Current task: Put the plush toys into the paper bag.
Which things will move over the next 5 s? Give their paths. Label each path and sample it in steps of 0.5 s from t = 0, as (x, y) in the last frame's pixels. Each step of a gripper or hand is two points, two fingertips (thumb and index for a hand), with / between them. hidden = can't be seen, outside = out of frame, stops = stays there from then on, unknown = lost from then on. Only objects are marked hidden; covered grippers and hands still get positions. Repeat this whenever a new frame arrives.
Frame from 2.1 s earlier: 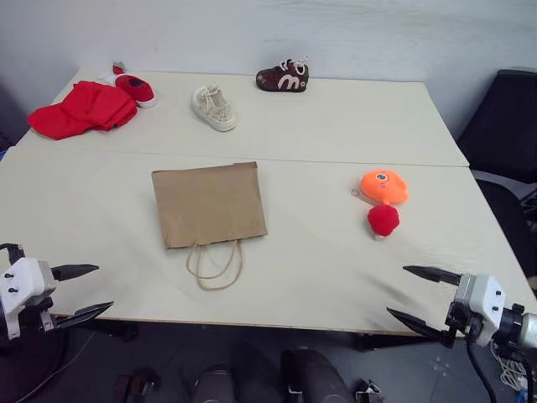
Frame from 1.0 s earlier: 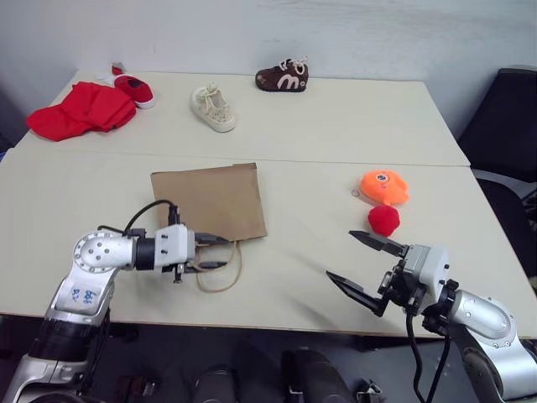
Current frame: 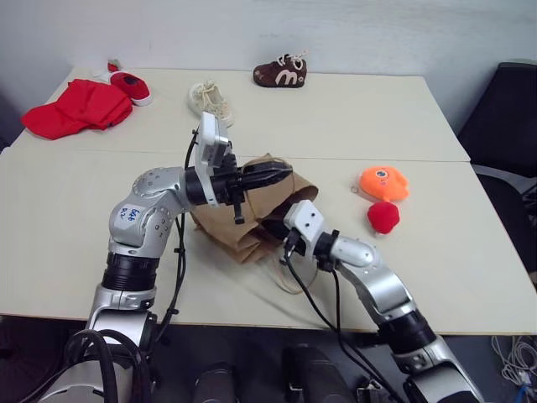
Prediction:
brown paper bag: (253, 207) (255, 206) (255, 205) (255, 204) (254, 203) (253, 201) (250, 194) (251, 193) (260, 200) stops
orange plush fish: (384, 186) (384, 186) (384, 186) (382, 184) (378, 177) (366, 176) (309, 193) (268, 208) (277, 216) (278, 221) (278, 221)
left gripper: (291, 166)/(293, 170) (291, 150)/(293, 153) (290, 142)/(292, 145) (291, 139)/(292, 142) (289, 138)/(291, 141) (291, 137)/(292, 140) (301, 135)/(302, 138) (304, 132)/(306, 135) (291, 130)/(293, 133) stops
right gripper: (264, 216)/(259, 222) (294, 215)/(280, 233) (339, 214)/(316, 241) (400, 215)/(373, 238) (382, 183)/(368, 199) (364, 168)/(359, 177) (303, 184)/(298, 195) (263, 194)/(255, 212) (347, 220)/(327, 245) (401, 217)/(373, 239) (404, 204)/(374, 223)
human hand: outside outside outside outside outside (491, 174)/(488, 181) (515, 204)/(513, 214) (535, 227)/(532, 241) (535, 224)/(529, 235) (534, 222)/(526, 231) (532, 222)/(522, 230)

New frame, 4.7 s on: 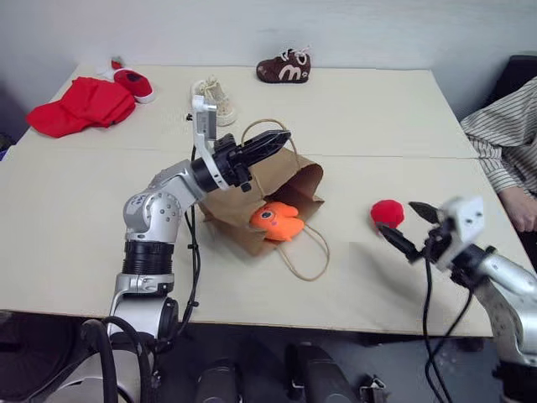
red Santa plush toy: (387, 216) (386, 215) (386, 215) (372, 215) (317, 218) (270, 224) (289, 265) (288, 262) (286, 259) (293, 246) (283, 206)
left gripper: (289, 131)/(291, 134) (290, 129)/(291, 132) (290, 127)/(291, 130) (292, 125)/(293, 129) (295, 123)/(296, 126) (295, 122)/(297, 125) (295, 128)/(297, 132) (291, 129)/(293, 133) (287, 130)/(289, 133) (287, 131)/(289, 134) (292, 133)/(294, 137)
right gripper: (408, 202)/(375, 223) (401, 204)/(374, 223) (395, 206)/(372, 223) (376, 205)/(362, 217) (324, 202)/(315, 210) (268, 190)/(262, 196) (270, 183)/(266, 192) (282, 213)/(273, 234) (294, 243)/(279, 275) (297, 235)/(287, 250) (282, 200)/(276, 209)
human hand: (533, 222)/(524, 232) (531, 221)/(521, 229) (530, 219)/(519, 227) (529, 218)/(517, 225) (530, 218)/(518, 225) (529, 218)/(519, 226) (526, 217)/(514, 223) stops

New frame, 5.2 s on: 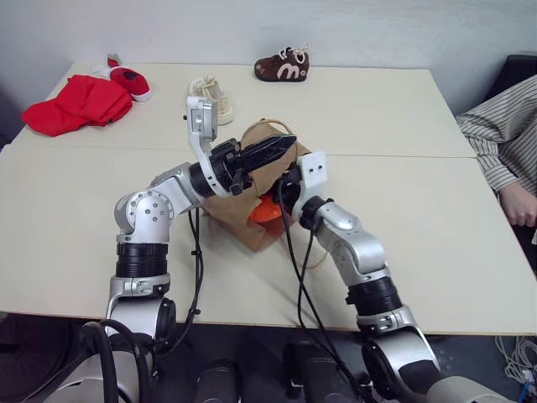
brown paper bag: (258, 187) (259, 193) (258, 192) (259, 192) (279, 188) (271, 186) (268, 186) (268, 184) (289, 188) (277, 168) (267, 166)
orange plush fish: (271, 213) (269, 222) (267, 221) (265, 220) (277, 186) (272, 194) (267, 194) (264, 191) (285, 200) (269, 184) (258, 176)
left gripper: (295, 135)/(297, 139) (284, 117)/(285, 120) (281, 114)/(282, 117) (280, 113)/(282, 117) (263, 104)/(265, 107) (211, 123)/(222, 132) (203, 183)/(220, 206) (240, 196)/(261, 225) (252, 194)/(277, 220) (234, 178)/(252, 206) (234, 171)/(250, 201)
right gripper: (267, 182)/(263, 190) (286, 188)/(263, 209) (289, 218)/(278, 231) (289, 242)/(287, 244) (320, 179)/(317, 181) (356, 175)/(357, 181) (321, 227)/(315, 239) (275, 231)/(273, 233) (267, 233)/(264, 236) (273, 208)/(270, 211) (263, 192)/(261, 195)

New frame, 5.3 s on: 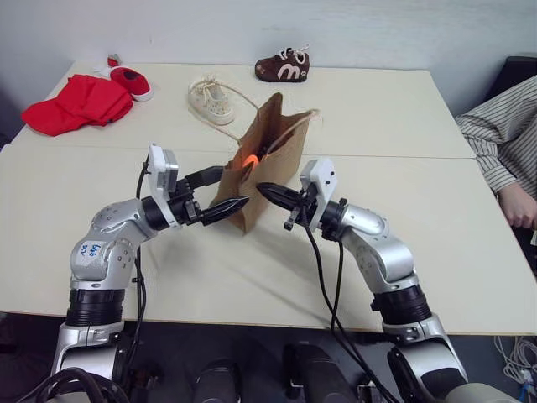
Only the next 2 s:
brown paper bag: (262, 165) (265, 165) (282, 190) (289, 220) (282, 225)
left gripper: (233, 167)/(249, 198) (236, 169)/(248, 191) (245, 184)/(251, 195) (240, 208)/(243, 220) (223, 210)/(226, 234)
right gripper: (258, 184)/(256, 186) (261, 186)/(259, 189) (305, 216)/(303, 219) (362, 246)/(359, 252) (379, 247)/(374, 264)

